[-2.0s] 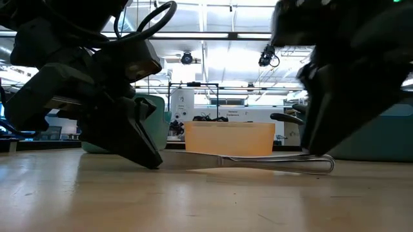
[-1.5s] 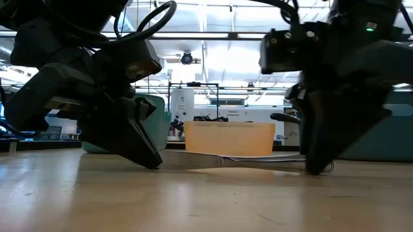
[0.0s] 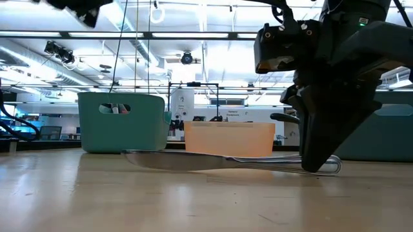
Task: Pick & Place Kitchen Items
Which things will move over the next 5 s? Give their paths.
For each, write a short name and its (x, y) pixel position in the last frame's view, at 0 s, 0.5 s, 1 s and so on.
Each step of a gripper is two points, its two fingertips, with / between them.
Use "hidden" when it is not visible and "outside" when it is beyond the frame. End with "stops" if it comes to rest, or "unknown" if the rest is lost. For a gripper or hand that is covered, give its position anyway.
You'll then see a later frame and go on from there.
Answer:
silver table knife: (232, 162) (228, 162) (225, 162) (204, 135) hidden hidden hidden hidden hidden (232, 47) (225, 95)
robot's left gripper: outside (95, 45)/(95, 45) (108, 74)/(108, 74) (106, 72)/(104, 71) (105, 72)/(104, 72) (106, 73)/(105, 72) (106, 73)/(105, 72) (106, 73)/(105, 72) stops
robot's right gripper: (310, 168)/(309, 168) (306, 167)/(304, 167) (304, 167)/(303, 166) (288, 149)/(287, 149) (268, 21)/(267, 23) outside outside (324, 16)/(323, 18) (296, 14)/(295, 15) (248, 54)/(248, 55) (246, 98)/(247, 99)

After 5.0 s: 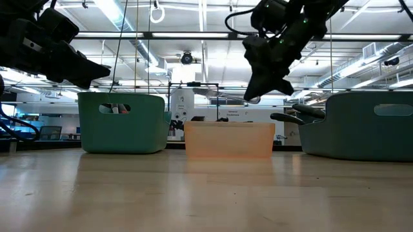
silver table knife: (225, 95) (224, 119) (225, 120) (226, 121) hidden hidden hidden hidden hidden hidden hidden
orange plastic bin: (229, 139) (229, 139) (229, 139) (229, 139) (233, 139) (237, 139) (238, 138) (240, 135) (242, 133) (241, 136) (239, 139)
robot's right gripper: (246, 98)/(247, 99) (242, 119)/(243, 120) (244, 125)/(245, 125) (245, 125)/(246, 125) (243, 141)/(244, 141) (250, 140)/(251, 141) (252, 145)/(253, 145) (250, 149)/(251, 149) (254, 150)/(255, 151) (245, 144)/(248, 145) (227, 100)/(230, 102)

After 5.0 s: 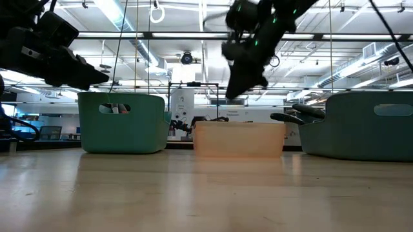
robot's right gripper: (227, 100)/(230, 102) outside (249, 76)/(248, 78) (254, 119)/(252, 119) (256, 129)/(256, 130) (257, 130)/(257, 130) (252, 127)/(253, 128) (252, 127)/(253, 128) (255, 129)/(256, 130) (257, 130)/(257, 130) (269, 136)/(269, 135)

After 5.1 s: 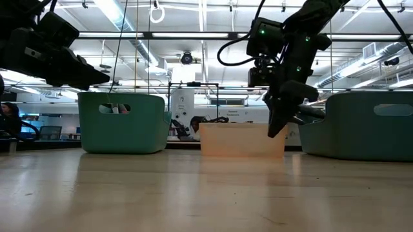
robot's left gripper: (108, 81)/(107, 80) (108, 81)/(107, 80) (108, 78)/(108, 78) (112, 49)/(112, 49) (98, 9)/(98, 8) (98, 20)/(98, 20) (96, 44)/(96, 44) (103, 56)/(103, 56) stops
robot's right gripper: (270, 136)/(270, 136) (270, 136)/(270, 136) (260, 125)/(259, 126) (267, 82)/(264, 85) outside outside (330, 11)/(330, 11) (325, 36)/(325, 36) (323, 42)/(322, 43) stops

